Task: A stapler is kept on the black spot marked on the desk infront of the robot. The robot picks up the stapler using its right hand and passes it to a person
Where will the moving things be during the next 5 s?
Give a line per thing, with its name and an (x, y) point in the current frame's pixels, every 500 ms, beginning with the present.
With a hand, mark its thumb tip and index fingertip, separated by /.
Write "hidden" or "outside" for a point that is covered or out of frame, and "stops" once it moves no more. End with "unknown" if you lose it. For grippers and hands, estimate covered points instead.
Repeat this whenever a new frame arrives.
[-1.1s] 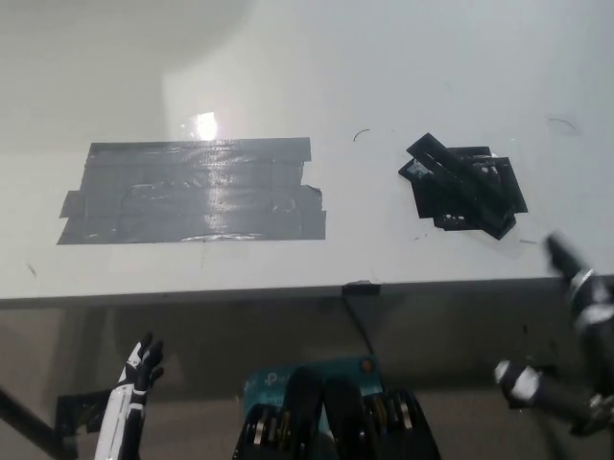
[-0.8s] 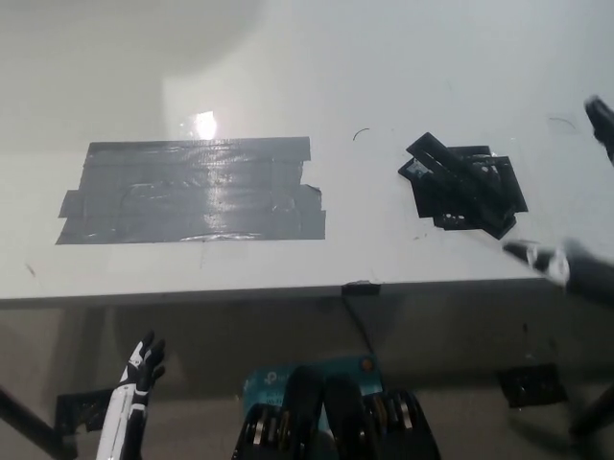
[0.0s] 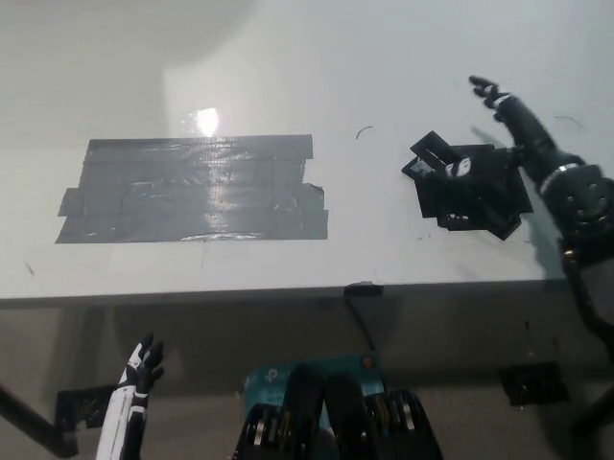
black stapler: (461, 185) (461, 185) (461, 185) (461, 185) (461, 186) (461, 188) (466, 184) (465, 175) (458, 168) (415, 131) (360, 64)
left robot hand: (162, 370)/(161, 342) (163, 369)/(162, 341) (162, 369)/(162, 341) (163, 368)/(162, 341) (162, 366)/(162, 338) (163, 363)/(162, 336) (163, 360)/(163, 332) (164, 359)/(163, 332) (164, 359)/(164, 332) (166, 360)/(166, 331) (173, 359)/(170, 328)
right robot hand: (426, 177)/(470, 79) (413, 205)/(437, 116) (422, 209)/(445, 122) (424, 210)/(447, 122) (426, 209)/(449, 129) (431, 205)/(456, 148) (436, 192)/(463, 146) (439, 167)/(469, 137) (426, 152)/(461, 136) (383, 122)/(420, 99) (336, 59)/(371, 37)
human hand: outside outside outside outside outside outside outside outside outside (411, 25)/(376, 101) (388, 29)/(357, 114)

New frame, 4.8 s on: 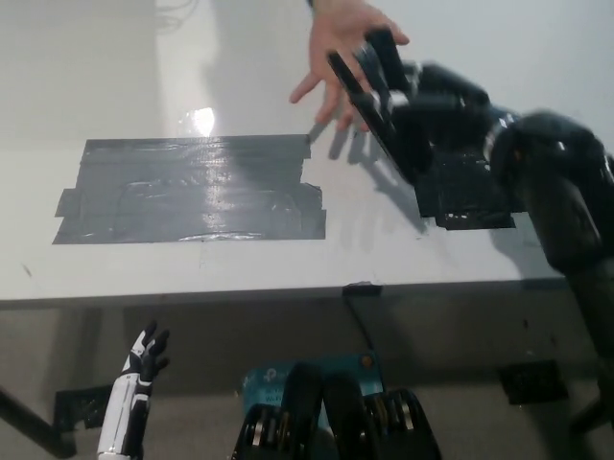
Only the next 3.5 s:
black stapler: (385, 102) (332, 21) (321, 37) (295, 29) (266, 4) hidden hidden hidden
left robot hand: (168, 360)/(168, 331) (178, 358)/(172, 326) (181, 358)/(177, 328) (186, 356)/(184, 326) (188, 354)/(189, 324) (190, 357)/(192, 329) (194, 350)/(191, 316) (183, 340)/(185, 313)
right robot hand: (351, 99)/(389, 68) (319, 14)/(350, 1) (295, 49)/(331, 9) (283, 58)/(323, 9) (310, 31)/(361, 0) (370, 59)/(430, 0) (427, 225)/(456, 87) (448, 412)/(493, 267)
human hand: (407, 41)/(366, 130) (367, 14)/(348, 95) (337, 10)/(317, 90) (319, 7)/(298, 87) outside outside outside outside

